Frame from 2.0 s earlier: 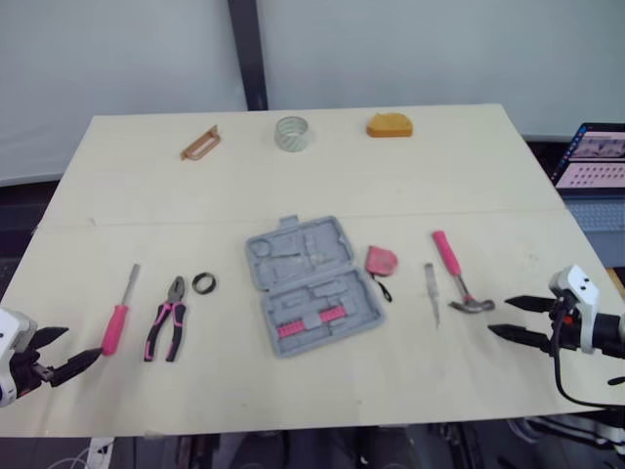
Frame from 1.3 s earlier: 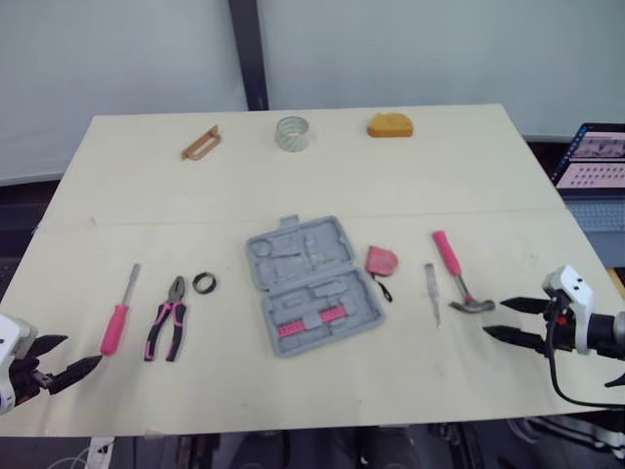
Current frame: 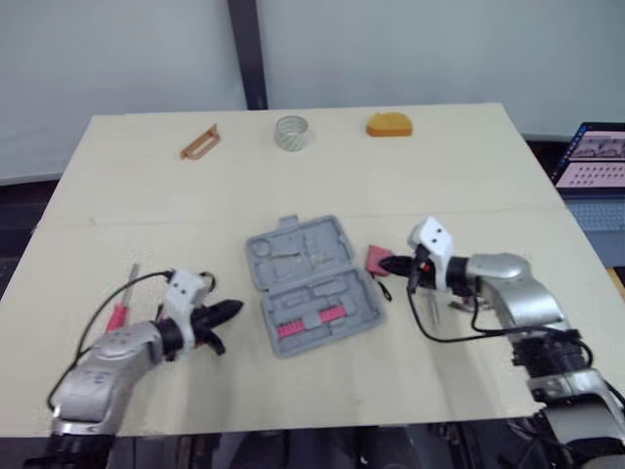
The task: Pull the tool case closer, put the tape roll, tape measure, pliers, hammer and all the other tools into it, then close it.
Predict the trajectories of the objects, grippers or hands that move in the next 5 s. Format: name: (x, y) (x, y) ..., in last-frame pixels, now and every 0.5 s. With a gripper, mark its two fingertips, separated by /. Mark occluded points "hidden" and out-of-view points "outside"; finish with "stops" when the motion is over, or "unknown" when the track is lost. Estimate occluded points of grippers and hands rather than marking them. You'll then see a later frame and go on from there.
grey plastic tool case: (312, 286) (308, 286) (306, 287) (308, 305) (309, 332) (312, 354) (315, 368) (317, 375) stops
left gripper: (243, 303)/(243, 305) (251, 299)/(251, 301) (257, 295)/(257, 298) (262, 307)/(261, 310) (260, 331)/(260, 333) (259, 350)/(259, 352) (260, 362)/(260, 365) (262, 366)/(262, 369) (263, 367)/(263, 369) (262, 368)/(262, 370) (235, 360)/(239, 364)
right gripper: (379, 262)/(379, 264) (362, 257)/(362, 259) (352, 258)/(352, 260) (351, 279)/(351, 282) (356, 309)/(356, 311) (360, 333)/(360, 335) (363, 348)/(363, 351) (366, 357)/(366, 360) (368, 362)/(368, 364) (370, 363)/(370, 365) (395, 353)/(394, 359)

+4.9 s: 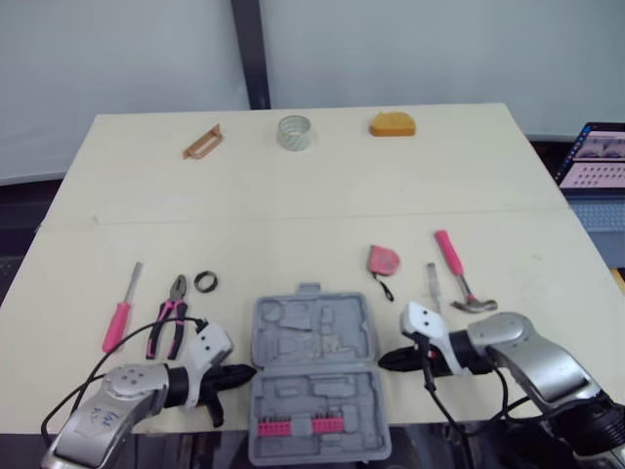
black tape roll: (205, 282) (205, 282) (207, 281) (204, 282) (202, 283) (200, 284) (198, 284) (198, 284) (198, 284) (201, 284) (224, 293)
left gripper: (257, 369)/(257, 371) (146, 323)/(167, 336) (20, 325)/(69, 325) (4, 330)/(56, 327) (120, 298)/(150, 311) (193, 281)/(207, 301) (198, 285)/(208, 297) (203, 285)/(212, 296) (204, 285)/(212, 294) (207, 287)/(211, 290) (229, 295)/(233, 300)
right gripper: (378, 362)/(378, 364) (465, 318)/(456, 335) (551, 292)/(518, 303) (578, 285)/(539, 293) (437, 266)/(418, 296) (346, 258)/(338, 301) (329, 267)/(320, 311) (331, 269)/(322, 312) (331, 269)/(323, 312) (336, 267)/(327, 309) (350, 267)/(341, 313)

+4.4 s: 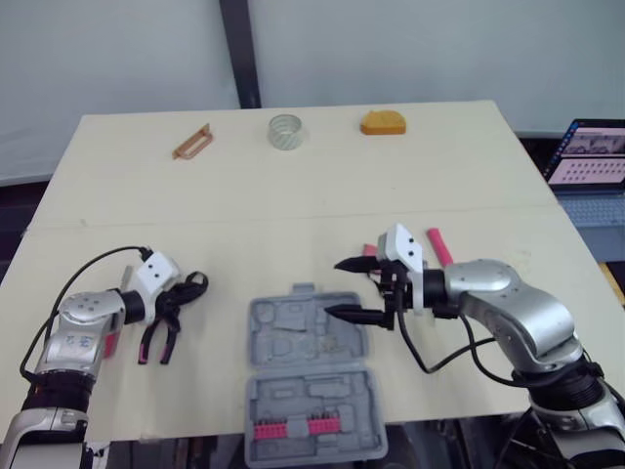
black tape roll: (196, 282) (219, 291) (243, 301) (266, 310) stops
left gripper: (203, 285)/(207, 288) (225, 294)/(229, 298) (246, 302)/(251, 308) (268, 311)/(272, 318) (269, 311)/(274, 318) (270, 309)/(276, 318) (270, 303)/(278, 317) (270, 297)/(278, 314) (270, 292)/(279, 311) (272, 292)/(280, 311) (273, 296)/(281, 313)
right gripper: (333, 267)/(324, 309) (347, 267)/(338, 312) (361, 267)/(352, 315) (375, 268)/(365, 319) (374, 268)/(365, 319) (374, 268)/(364, 318) (373, 266)/(363, 316) stops

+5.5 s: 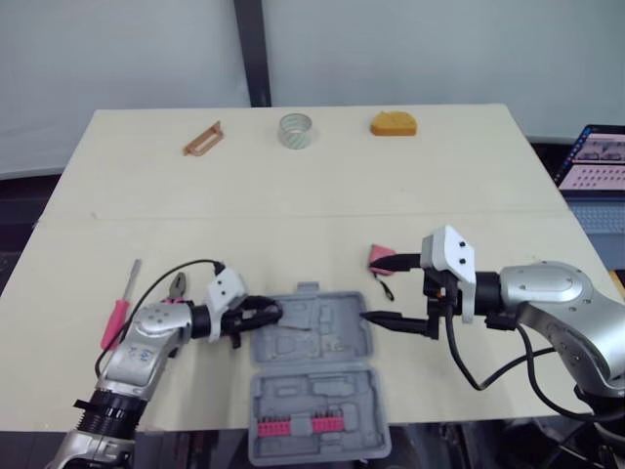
left gripper: (275, 301)/(281, 315) (275, 303)/(280, 318) (275, 302)/(280, 318) (275, 301)/(280, 317) (275, 302)/(279, 318) (231, 281)/(246, 304) (117, 287)/(151, 306) (50, 310)/(92, 321) (52, 311)/(95, 322) (167, 290)/(197, 318) (284, 276)/(298, 319)
right gripper: (369, 265)/(359, 314) (369, 265)/(359, 314) (369, 265)/(359, 315) (369, 265)/(359, 315) (369, 265)/(359, 314) (405, 262)/(390, 303) (483, 274)/(458, 299) (530, 286)/(499, 304) (523, 284)/(494, 303) (447, 279)/(426, 296) (391, 279)/(374, 291)

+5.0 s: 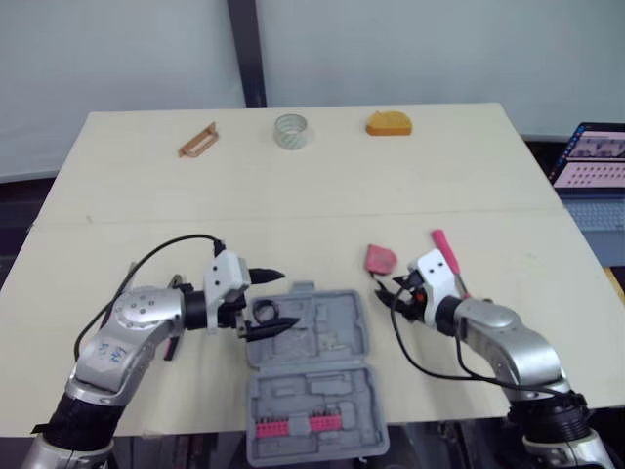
pink tape measure: (381, 261) (378, 260) (376, 259) (375, 261) (378, 281) (389, 319) (395, 356) (395, 361) stops
left gripper: (286, 276)/(300, 319) (293, 276)/(306, 321) (297, 277)/(311, 322) (298, 276)/(312, 320) (297, 275)/(312, 319) (300, 301)/(307, 350) (302, 317)/(304, 368) (302, 322)/(303, 374) (303, 330)/(301, 385) stops
right gripper: (392, 278)/(374, 291) (380, 278)/(365, 290) (371, 276)/(357, 288) (367, 276)/(363, 280) (386, 304)/(385, 307) (397, 345)/(395, 349) (404, 386)/(401, 390) (416, 386)/(405, 412) (414, 351)/(421, 396) (393, 335)/(411, 383) (386, 339)/(403, 380)

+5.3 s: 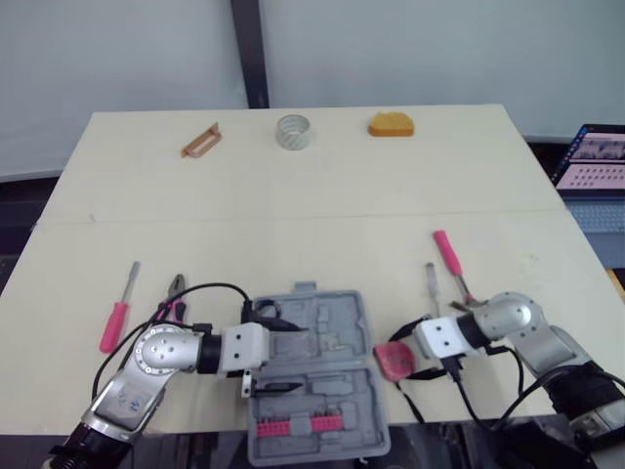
pink tape measure: (394, 361) (377, 332) (360, 304) (350, 305) (342, 309) (340, 308) (336, 309) stops
left gripper: (302, 329)/(304, 385) (294, 319)/(301, 370) (287, 308)/(299, 356) (283, 304)/(296, 351) (279, 298)/(294, 343) (279, 298)/(294, 343) (281, 296)/(297, 341) (284, 297)/(299, 343) (286, 300)/(300, 345) (285, 298)/(299, 344) (283, 295)/(297, 341)
right gripper: (388, 341)/(404, 378) (373, 315)/(385, 350) (357, 288)/(365, 321) (349, 289)/(355, 320) (342, 292)/(348, 325) (340, 291)/(346, 324) (336, 292)/(342, 325) (336, 292)/(342, 325) (334, 289)/(341, 328) (331, 287)/(337, 326) (329, 287)/(331, 321)

